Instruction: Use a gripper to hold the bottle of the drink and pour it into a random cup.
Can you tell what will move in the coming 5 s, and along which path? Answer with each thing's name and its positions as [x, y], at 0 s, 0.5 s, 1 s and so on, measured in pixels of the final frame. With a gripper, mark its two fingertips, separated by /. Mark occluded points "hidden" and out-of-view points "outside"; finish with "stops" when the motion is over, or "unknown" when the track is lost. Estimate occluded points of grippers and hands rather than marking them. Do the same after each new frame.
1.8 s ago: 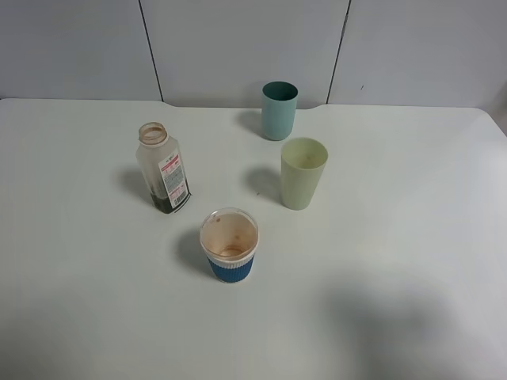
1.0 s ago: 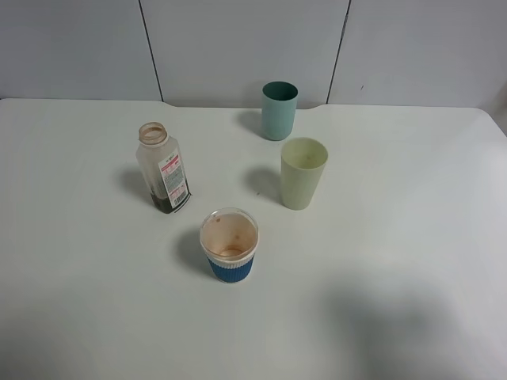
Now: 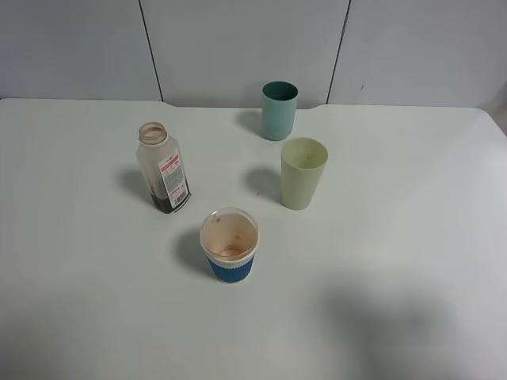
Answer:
black two-finger gripper: outside outside [28, 153]/[0, 144] [81, 168]/[23, 156] [118, 188]/[56, 175] [136, 211]/[81, 197] [153, 222]/[104, 206] [168, 207]/[121, 189] [183, 198]/[138, 178] [199, 196]/[154, 176] [205, 190]/[162, 171]

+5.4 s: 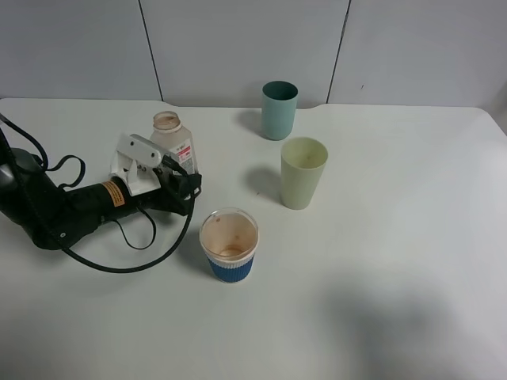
clear plastic drink bottle with pink label: [175, 157] [173, 158] [166, 156] [161, 155] [154, 156] [146, 164] [140, 184] [150, 193] [157, 197] stops
black two-finger gripper: [200, 180]/[162, 165] [197, 180]/[158, 164] [190, 177]/[151, 160] [184, 180]/[145, 159] [175, 182]/[136, 158] [164, 190]/[125, 163] [160, 210]/[120, 179] [169, 218]/[129, 184] [172, 222]/[137, 185] [166, 223]/[139, 183] [159, 225]/[141, 181]

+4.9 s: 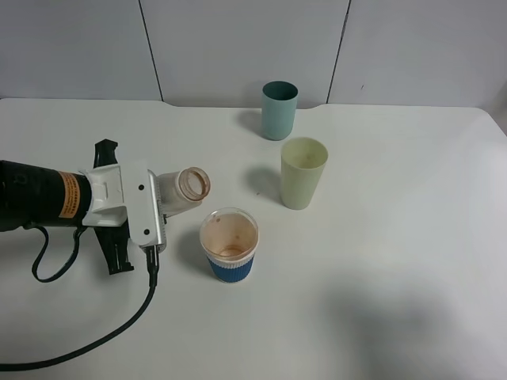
clear plastic drink bottle with pink label: [155, 199] [154, 201] [154, 200] [155, 204] [156, 195] [156, 194] [159, 187] [162, 178] [165, 180] stops
black two-finger gripper: [161, 224]/[140, 181] [155, 226]/[143, 180] [151, 225]/[145, 177] [150, 227]/[146, 178] [148, 218]/[150, 169] [147, 217]/[149, 168] [149, 211]/[152, 161] [152, 203]/[157, 152] [152, 204]/[161, 152] stops

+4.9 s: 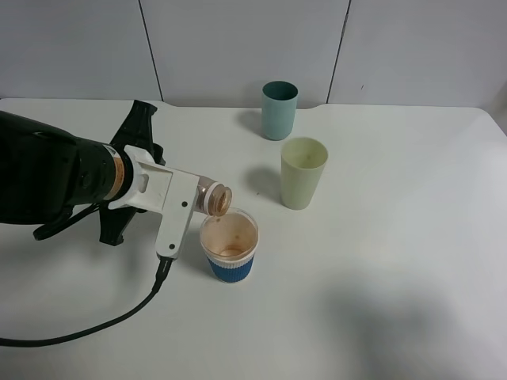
clear plastic drink bottle with pink label: [166, 182] [166, 175] [168, 177] [164, 177] [161, 177] [159, 177] [159, 171] [159, 177] [156, 173] stops
black two-finger gripper: [151, 203]/[163, 153] [151, 197]/[164, 147] [151, 199]/[166, 147] [148, 200]/[163, 148] [146, 201]/[159, 148] [144, 201]/[157, 148] [144, 195]/[156, 142] [144, 201]/[156, 147] [141, 198]/[153, 144] stops

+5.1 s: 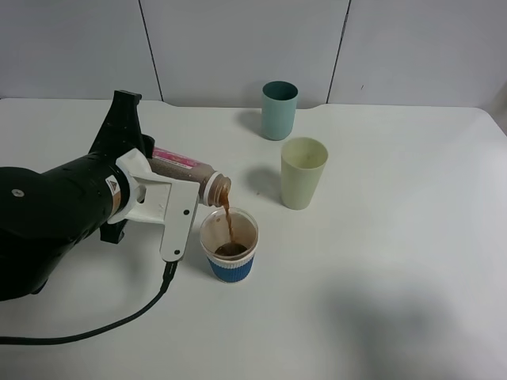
clear plastic drink bottle with pink label: [156, 171] [151, 176] [148, 173] [151, 174] [153, 175] [157, 172] [158, 170] [157, 167] [157, 164] stops
black two-finger gripper: [141, 196]/[154, 142] [136, 201]/[148, 147] [133, 198]/[146, 144] [135, 199]/[148, 145] [136, 200]/[150, 146] [139, 198]/[154, 144] [139, 194]/[156, 140] [138, 190]/[155, 136] [137, 186]/[155, 133] [137, 184]/[156, 130] [137, 183]/[156, 128]

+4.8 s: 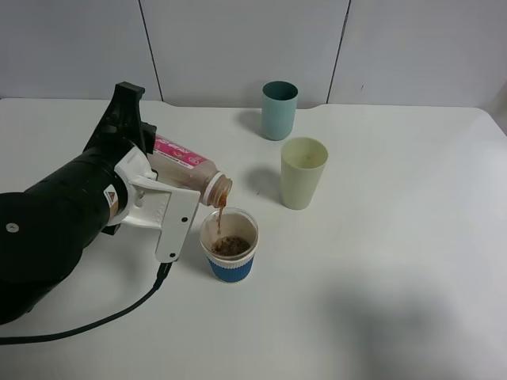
black two-finger gripper: [137, 184]/[156, 129] [136, 181]/[155, 127] [138, 179]/[158, 124] [138, 176]/[159, 122] [137, 175]/[158, 120] [137, 174]/[157, 119] [135, 173]/[158, 119] [134, 172]/[160, 119] [132, 172]/[162, 120] [133, 171]/[160, 118] [144, 178]/[158, 121]

